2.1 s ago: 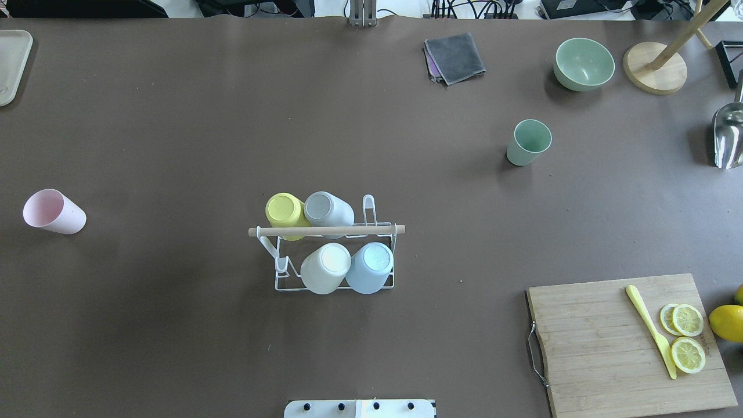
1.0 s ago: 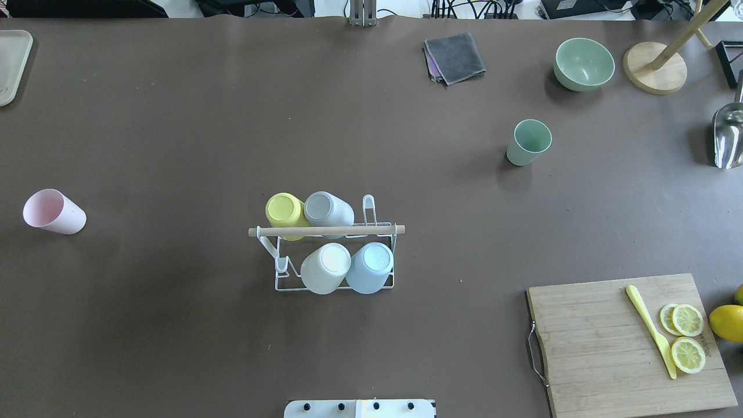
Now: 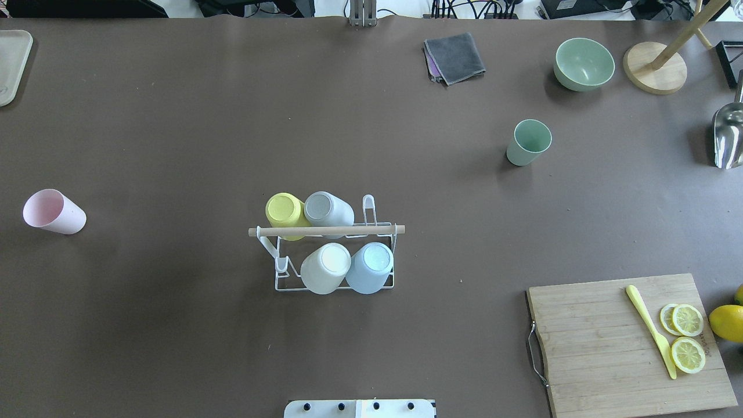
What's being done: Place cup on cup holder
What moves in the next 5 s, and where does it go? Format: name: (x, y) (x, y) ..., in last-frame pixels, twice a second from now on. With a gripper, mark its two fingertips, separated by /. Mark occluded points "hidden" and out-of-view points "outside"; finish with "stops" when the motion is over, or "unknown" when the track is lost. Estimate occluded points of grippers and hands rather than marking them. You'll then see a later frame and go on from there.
robot's left gripper: outside outside outside outside outside/(1, 148) outside/(23, 178) (7, 192)/(68, 193) (8, 202)/(69, 207) outside/(45, 216) (7, 172)/(46, 199) (25, 163)/(53, 193)
robot's right gripper: outside outside outside outside (708, 131)/outside (629, 123)/(671, 120) (582, 86)/(624, 82) (540, 55)/(580, 51) (517, 63)/(556, 60) (505, 102)/(545, 100) (514, 118)/(553, 115)

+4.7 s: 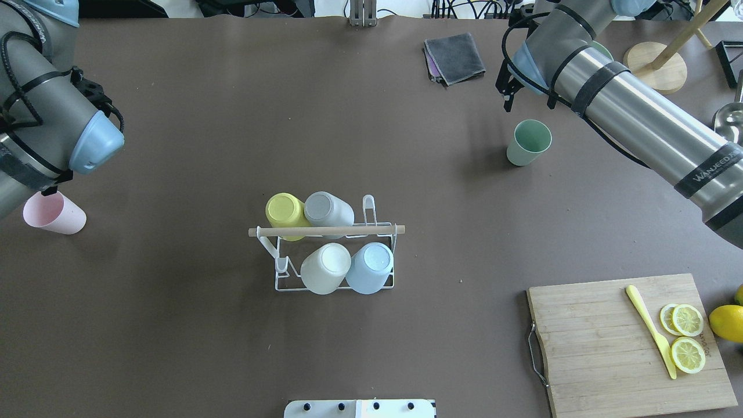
robot's left gripper: (12, 165)/(46, 194) (32, 163)/(58, 194) (43, 158)/(67, 188) (61, 157)/(84, 186) (75, 170)/(97, 197) (75, 186)/(96, 213) (63, 193)/(83, 223) (56, 193)/(74, 226) (49, 195)/(66, 229) (48, 200)/(62, 231) (42, 206)/(53, 232)
robot's right gripper: (507, 112)/(546, 109) (517, 120)/(557, 118) (516, 120)/(556, 120) (504, 114)/(543, 114) (499, 133)/(536, 130) (505, 137)/(541, 134) (506, 137)/(543, 136) (505, 137)/(542, 136) (507, 139)/(544, 139) (506, 141)/(543, 141) (502, 148)/(539, 149)

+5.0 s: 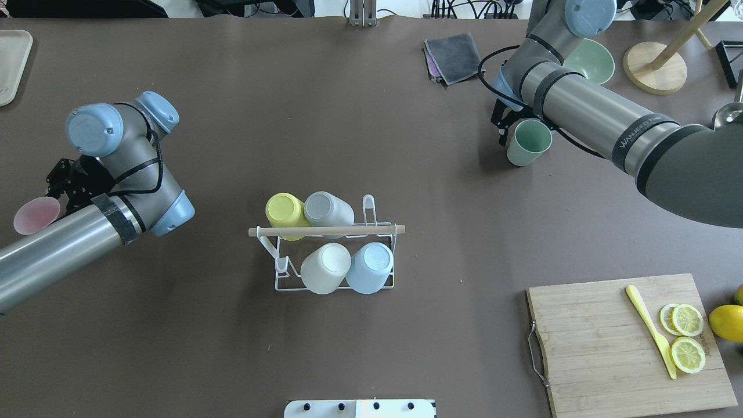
pink cup: (49, 217) (57, 206) (67, 194) (94, 179) (113, 149) (132, 118) (151, 87) (178, 133) (206, 185) (235, 240) (245, 249)
green cup: (528, 143) (528, 143) (528, 142) (524, 137) (503, 112) (482, 87) (461, 61) (448, 68) (435, 77) (412, 67) (386, 74)
robot's left gripper: (42, 206)/(54, 232) (43, 196)/(54, 222) (62, 180)/(78, 208) (81, 165)/(102, 195) (91, 139)/(120, 169) (99, 94)/(134, 123) (133, 76)/(170, 103) (162, 118)/(202, 140) (188, 179)/(229, 200) (217, 235)/(257, 255) (227, 242)/(269, 260)
robot's right gripper: (502, 147)/(539, 148) (503, 153)/(540, 153) (501, 152)/(537, 153) (502, 150)/(530, 151) (490, 116)/(519, 118) (463, 68)/(493, 69) (436, 67)/(466, 68) (399, 75)/(429, 71) (407, 72)/(435, 65) (390, 64)/(416, 52) (361, 63)/(386, 48)

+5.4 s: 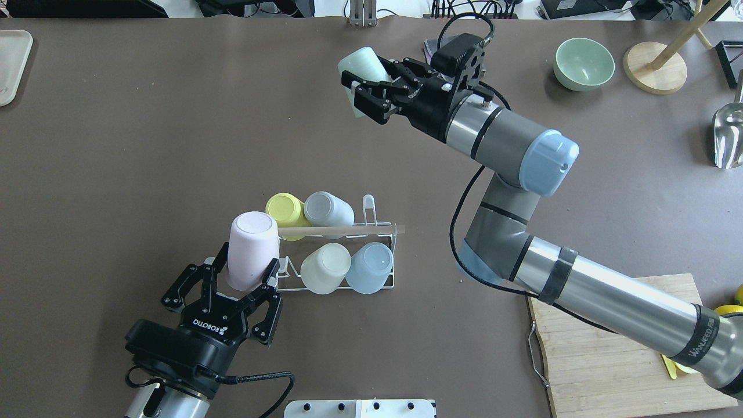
pink cup: (252, 251) (258, 259) (260, 262) (258, 255) (261, 249) (266, 244) (270, 241) (271, 242) (272, 252) (278, 274) (280, 273)
green cup: (366, 80) (357, 134) (359, 152) (361, 160) (364, 165) (368, 169) (370, 173) (369, 178) (371, 190) (371, 208) (370, 208)
robot's left gripper: (232, 246)/(274, 261) (239, 256)/(280, 270) (240, 258)/(281, 272) (237, 252)/(278, 264) (240, 243)/(281, 255) (247, 239)/(287, 250) (252, 238)/(291, 248) (252, 240)/(292, 250) (248, 243)/(295, 254) (239, 237)/(295, 251) (201, 175)/(259, 197)
robot's right gripper: (345, 76)/(371, 61) (336, 135)/(359, 119) (339, 149)/(362, 131) (336, 151)/(359, 131) (348, 174)/(368, 153) (350, 169)/(370, 149) (352, 170)/(372, 150) (351, 177)/(371, 156) (355, 185)/(374, 164) (355, 194)/(378, 166) (361, 173)/(387, 144)

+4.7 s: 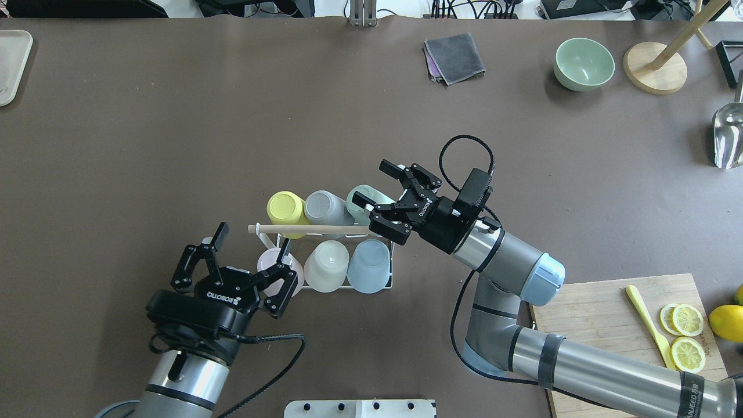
robot's left gripper: (228, 224)/(286, 240) (185, 139)/(240, 165) (77, 101)/(128, 121) outside outside outside outside outside outside outside outside
robot's right gripper: (356, 194)/(381, 164) (364, 142)/(394, 115) (371, 68)/(411, 48) (437, 63)/(479, 48) (513, 69)/(555, 61) (545, 100)/(590, 96) (589, 142)/(635, 140) (653, 152)/(699, 148) outside outside outside

